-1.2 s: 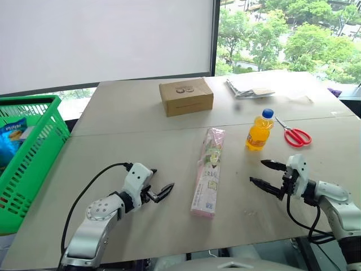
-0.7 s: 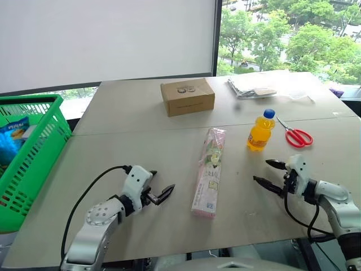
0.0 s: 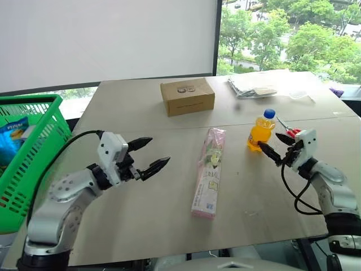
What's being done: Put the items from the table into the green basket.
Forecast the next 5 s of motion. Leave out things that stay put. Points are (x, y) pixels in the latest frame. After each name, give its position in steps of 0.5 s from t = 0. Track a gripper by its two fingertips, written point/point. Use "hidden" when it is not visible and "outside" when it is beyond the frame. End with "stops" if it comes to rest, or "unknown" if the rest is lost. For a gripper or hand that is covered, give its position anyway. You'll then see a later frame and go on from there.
orange drink bottle with blue cap: (261, 132) (262, 132) (264, 132) (249, 126) (218, 125) (198, 138) (139, 97) (55, 71) (31, 119) hidden hidden
left gripper: (153, 138)/(170, 158) (163, 138)/(177, 163) (165, 136)/(179, 162) (177, 131)/(190, 156) (194, 124)/(208, 148) (199, 129)/(212, 149) (138, 87)/(155, 102) (50, 63)/(74, 71) outside outside (134, 113)/(150, 139)
right gripper: (275, 133)/(258, 142) (268, 131)/(250, 138) (263, 129)/(245, 136) (241, 129)/(227, 138) (201, 136)/(192, 150) (184, 151)/(176, 168) (192, 129)/(187, 152) (195, 103)/(193, 134) (194, 103)/(192, 133) (203, 112)/(196, 137) (217, 128)/(204, 143)

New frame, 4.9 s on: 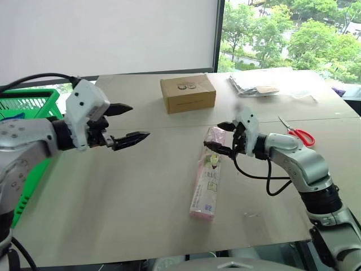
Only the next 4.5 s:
long pink plastic package: (208, 172) (212, 172) (212, 172) (212, 169) (191, 111) (174, 106) (146, 86) hidden hidden (5, 141)
left gripper: (133, 108)/(150, 133) (139, 134)/(150, 161) (138, 144)/(149, 172) (147, 137)/(159, 164) (164, 134)/(179, 151) (175, 134)/(192, 143) (147, 115)/(163, 120) outside outside outside
right gripper: (217, 125)/(204, 143) (217, 137)/(207, 145) (215, 143)/(209, 150) (210, 145)/(206, 151) (193, 92)/(187, 95) (180, 91)/(171, 95) (198, 96)/(188, 110) (231, 98)/(228, 117) (240, 90)/(238, 112) (240, 88)/(236, 110)

